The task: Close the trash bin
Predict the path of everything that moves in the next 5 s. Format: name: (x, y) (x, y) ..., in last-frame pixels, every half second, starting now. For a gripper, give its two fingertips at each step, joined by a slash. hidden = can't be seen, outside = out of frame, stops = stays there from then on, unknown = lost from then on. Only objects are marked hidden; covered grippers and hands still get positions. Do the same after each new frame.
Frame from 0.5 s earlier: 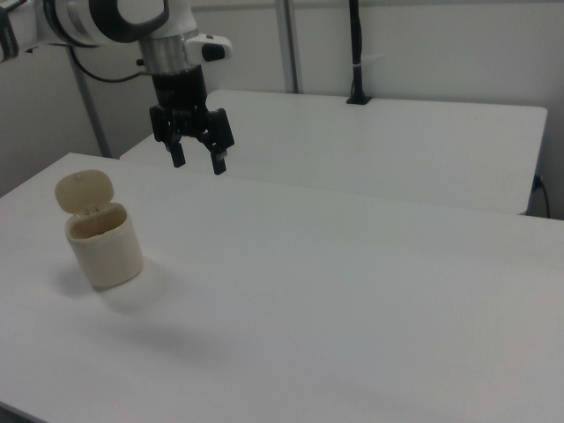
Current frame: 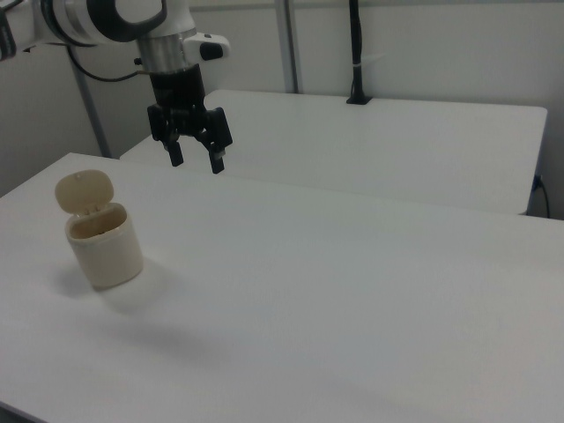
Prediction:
cream trash bin lid: (85, 192) (85, 192) (85, 192) (85, 192) (85, 192) (85, 192) (85, 192) (87, 198) (93, 212) (96, 218) (96, 220)
gripper: (219, 172)/(182, 166) (217, 174)/(179, 168) (200, 174)/(176, 172) (132, 168)/(131, 168) (98, 163)/(97, 163) (82, 154)/(81, 154) (82, 166)/(82, 166) (88, 185)/(87, 185) (99, 216)/(99, 216) (104, 226)/(104, 226) (106, 220)/(106, 220)

